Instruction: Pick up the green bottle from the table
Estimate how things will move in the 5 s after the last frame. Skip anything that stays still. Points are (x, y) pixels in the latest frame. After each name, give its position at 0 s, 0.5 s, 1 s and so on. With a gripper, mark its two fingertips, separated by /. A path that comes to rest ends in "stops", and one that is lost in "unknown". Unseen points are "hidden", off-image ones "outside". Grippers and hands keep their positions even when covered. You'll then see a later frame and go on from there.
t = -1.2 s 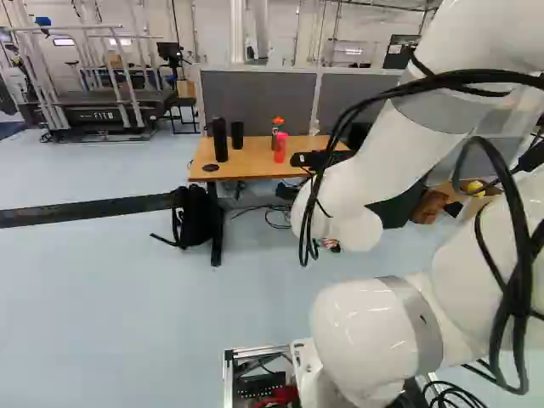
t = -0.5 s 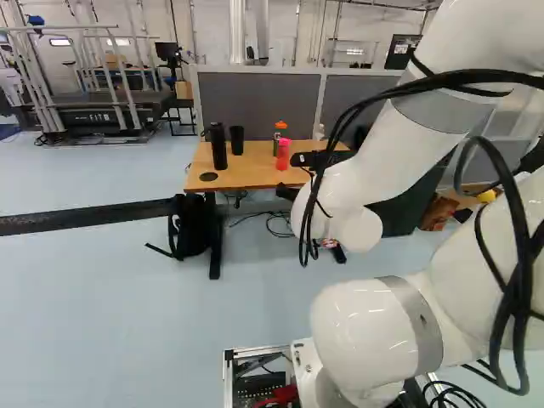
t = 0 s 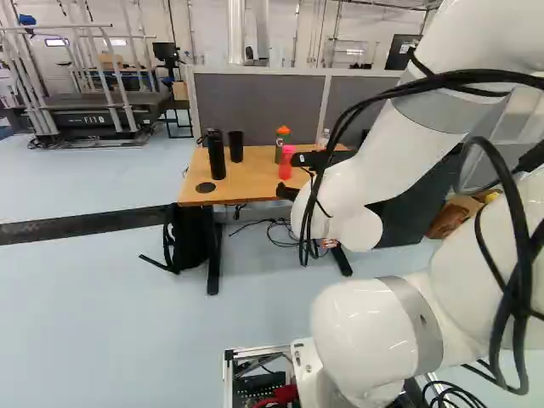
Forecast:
green bottle with orange cap: (282, 145) (285, 153) (287, 161) stops
robot's right gripper: (279, 183)/(316, 182) (279, 183)/(316, 182) (279, 183)/(316, 182) (279, 182)/(316, 181) (278, 169)/(315, 168) (277, 153)/(312, 152) (275, 160)/(308, 160) (274, 157)/(306, 156) (272, 150)/(303, 149) (273, 153)/(303, 153) (275, 159)/(303, 159)

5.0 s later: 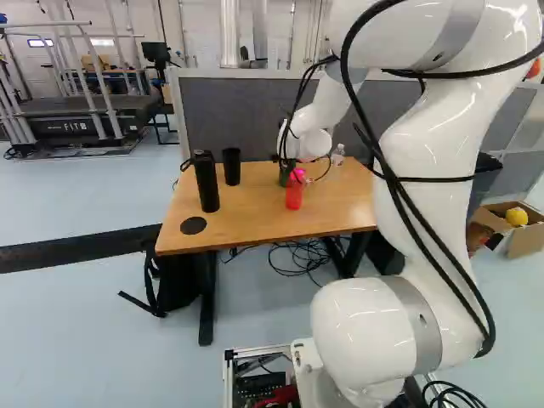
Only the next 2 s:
green bottle with orange cap: (287, 165) (288, 165) (289, 162) (290, 156) (291, 148)
robot's right gripper: (275, 159)/(303, 159) (279, 161)/(298, 161) (282, 159)/(295, 159) (282, 151)/(296, 151) (283, 144)/(297, 144)

